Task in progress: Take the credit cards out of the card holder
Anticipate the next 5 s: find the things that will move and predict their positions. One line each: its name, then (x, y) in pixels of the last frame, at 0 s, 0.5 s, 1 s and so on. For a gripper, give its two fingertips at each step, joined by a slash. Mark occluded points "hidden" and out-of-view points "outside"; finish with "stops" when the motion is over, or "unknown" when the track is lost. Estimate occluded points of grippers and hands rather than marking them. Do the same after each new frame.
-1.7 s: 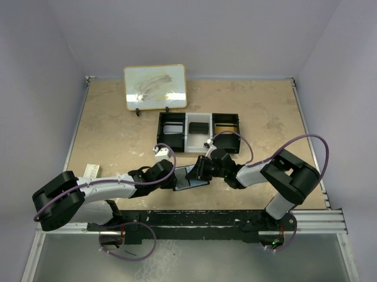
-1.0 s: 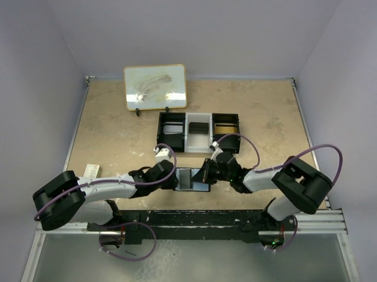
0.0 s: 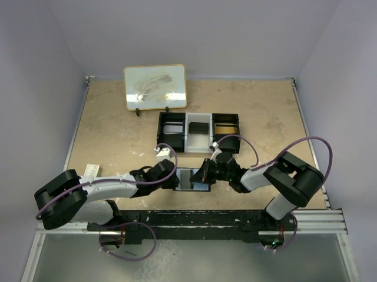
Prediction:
robot's left gripper: (178, 181)/(179, 181) (178, 181)/(179, 181) (177, 182)/(178, 181) (177, 182)/(178, 182) (176, 181)/(178, 181) (186, 178)/(187, 178) stops

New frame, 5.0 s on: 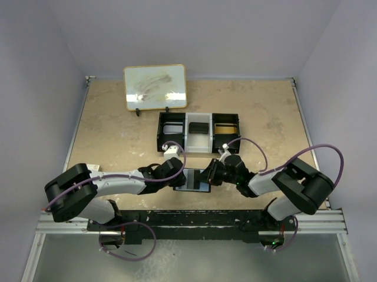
black credit card: (193, 180) (193, 180) (193, 180) (193, 180) (193, 180) (193, 180) (193, 179) (193, 179) (193, 179) (195, 177) (207, 161)
robot's right gripper: (196, 177)/(198, 178) (198, 178)/(200, 180) (196, 180)/(198, 184) (197, 182)/(198, 183) (198, 180)/(199, 181) (196, 179)/(197, 180) (195, 177)/(195, 178) (196, 178)/(196, 178) (194, 177)/(195, 177) (197, 177)/(197, 177) (209, 162)/(209, 162)

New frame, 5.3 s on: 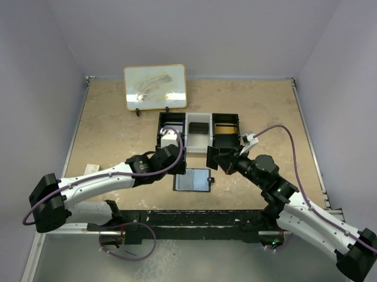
black credit card: (213, 158) (209, 144) (203, 136) (197, 136) hidden hidden hidden (198, 128) hidden (198, 128) (198, 128)
robot's left gripper: (171, 163)/(185, 165) (132, 145)/(149, 144) (119, 147)/(137, 144) (111, 146)/(130, 142) stops
robot's right gripper: (213, 157)/(213, 157) (210, 144)/(210, 144) (203, 135)/(203, 135) (195, 129)/(195, 129) (198, 127)/(198, 127) (197, 124)/(197, 124) (198, 128)/(199, 121) (197, 119)/(201, 110) (175, 161)/(188, 157) (175, 178)/(188, 176) (178, 180)/(190, 178)

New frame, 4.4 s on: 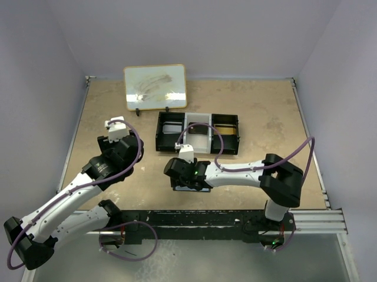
robot's left gripper: (111, 146)/(130, 142) (111, 146)/(129, 142) (112, 146)/(130, 143) (145, 154)/(160, 153) (177, 178)/(188, 178) (178, 180)/(185, 179) (176, 184)/(182, 184) (183, 184)/(187, 184) (194, 179)/(199, 179) (192, 181)/(199, 182) (146, 171)/(155, 168)
robot's right gripper: (175, 178)/(188, 176) (177, 180)/(190, 178) (181, 178)/(188, 178) (182, 177)/(187, 178) (184, 178)/(188, 178) (183, 178)/(188, 178) (183, 178)/(188, 179) (181, 177)/(188, 178) (191, 167)/(204, 170) (198, 168)/(208, 170) (177, 167)/(190, 167)

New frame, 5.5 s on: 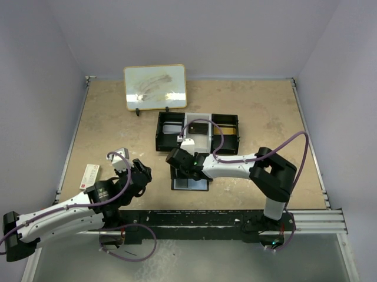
robot's left gripper: (140, 172)/(149, 169) (140, 173)/(150, 169) (153, 172)/(163, 169) (174, 180)/(181, 179) (180, 183)/(185, 183) (181, 181)/(185, 180) (157, 172)/(161, 170) (150, 171)/(155, 169) (157, 172)/(161, 171) (166, 175)/(171, 174) (177, 180)/(182, 179)

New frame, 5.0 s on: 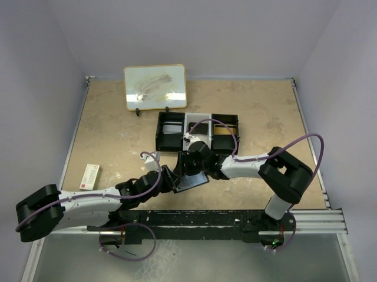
robot's left gripper: (177, 180)/(182, 178) (180, 180)/(183, 179) (189, 176)/(194, 175) (196, 174)/(204, 174) (184, 175)/(193, 173) (187, 175)/(196, 173) (192, 174)/(198, 172) (193, 174)/(194, 174) (188, 176)/(189, 176) (188, 177)/(190, 176) (192, 176)/(193, 176)
robot's right gripper: (174, 173)/(182, 171) (174, 173)/(182, 171) (183, 162)/(195, 161) (198, 164)/(209, 164) (197, 169)/(201, 168) (198, 172)/(202, 172) stops

